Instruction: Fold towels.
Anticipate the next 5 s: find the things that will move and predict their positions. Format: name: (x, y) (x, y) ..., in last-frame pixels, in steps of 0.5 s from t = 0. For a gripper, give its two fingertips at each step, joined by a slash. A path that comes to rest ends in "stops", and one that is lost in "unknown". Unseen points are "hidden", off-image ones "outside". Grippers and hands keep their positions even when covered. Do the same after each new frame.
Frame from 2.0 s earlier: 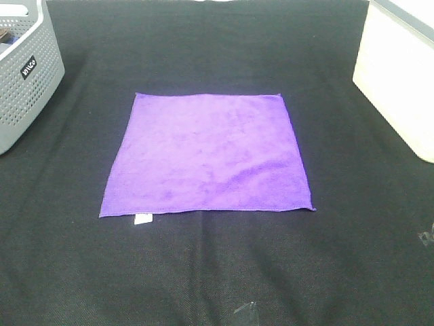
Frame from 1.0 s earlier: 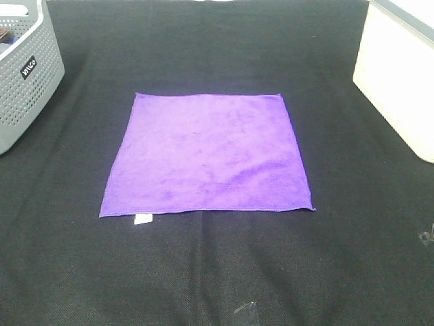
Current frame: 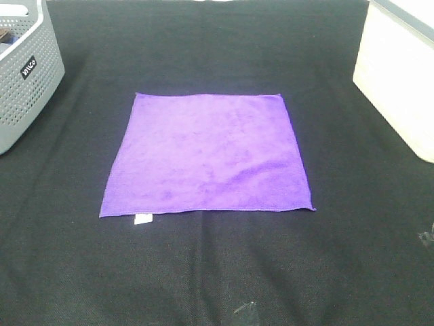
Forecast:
left gripper: outside outside outside outside outside (51, 147)/(4, 165) (76, 164)/(23, 184) (93, 178)/(46, 199) (110, 183)/(68, 201) (137, 185)/(95, 201) (164, 187)/(123, 200)
right gripper: outside outside outside outside (390, 136)/(426, 157) (359, 136)/(405, 159) (332, 155)/(373, 179) (310, 170)/(348, 191) (302, 176)/(339, 194) (285, 181)/(320, 193) (269, 187)/(301, 192)

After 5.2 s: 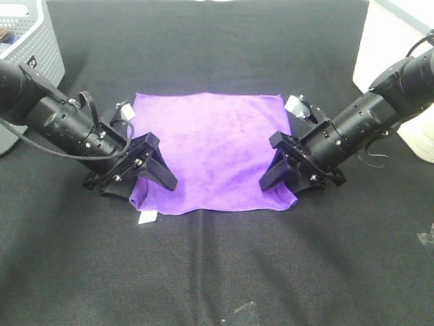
purple towel: (211, 154) (212, 154) (211, 160) (208, 173) (209, 156) (210, 146) (210, 141) stops
left gripper: (174, 188)/(134, 200) (165, 201)/(144, 205) (147, 211)/(139, 211) (122, 213)/(114, 214) (146, 153)/(139, 154) (160, 131)/(155, 132) (163, 125)/(158, 126) (163, 124)/(157, 126) (153, 118)/(138, 120) (133, 107)/(105, 108) (129, 125)/(103, 130)
right gripper: (262, 189)/(293, 192) (269, 197)/(287, 197) (279, 206)/(289, 205) (290, 213)/(301, 213) (275, 156)/(283, 153) (277, 131)/(284, 129) (279, 125)/(285, 123) (278, 126)/(285, 124) (280, 119)/(298, 119) (286, 107)/(315, 110) (292, 101)/(324, 105)

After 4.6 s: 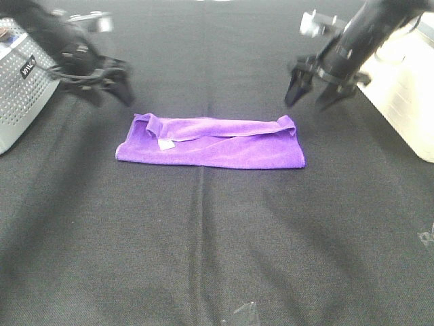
purple towel: (212, 143) (212, 143) (212, 143) (219, 143) (205, 141) (189, 137) (179, 128) (204, 139) (206, 138) stops
left gripper: (130, 105)/(98, 105) (131, 132)/(106, 138) (144, 136)/(119, 144) (176, 131)/(152, 136) (158, 127)/(143, 130) (138, 121)/(131, 123) (149, 96)/(143, 99) (205, 127)/(199, 129) (247, 103)/(241, 113) (264, 105)/(250, 112) (260, 127)/(235, 127)
right gripper: (288, 105)/(319, 109) (294, 101)/(326, 105) (295, 100)/(328, 106) (295, 101)/(328, 106) (295, 100)/(328, 107) (295, 98)/(330, 105) (306, 70)/(341, 77) (313, 47)/(350, 55) (313, 33)/(350, 43) (313, 26)/(351, 36) (313, 26)/(351, 36)

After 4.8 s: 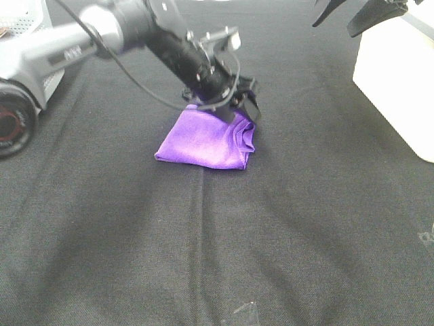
left gripper: (258, 122)/(232, 122) (267, 131)/(246, 134) (276, 119)/(268, 129) (212, 72)/(183, 70) outside outside outside outside outside outside outside

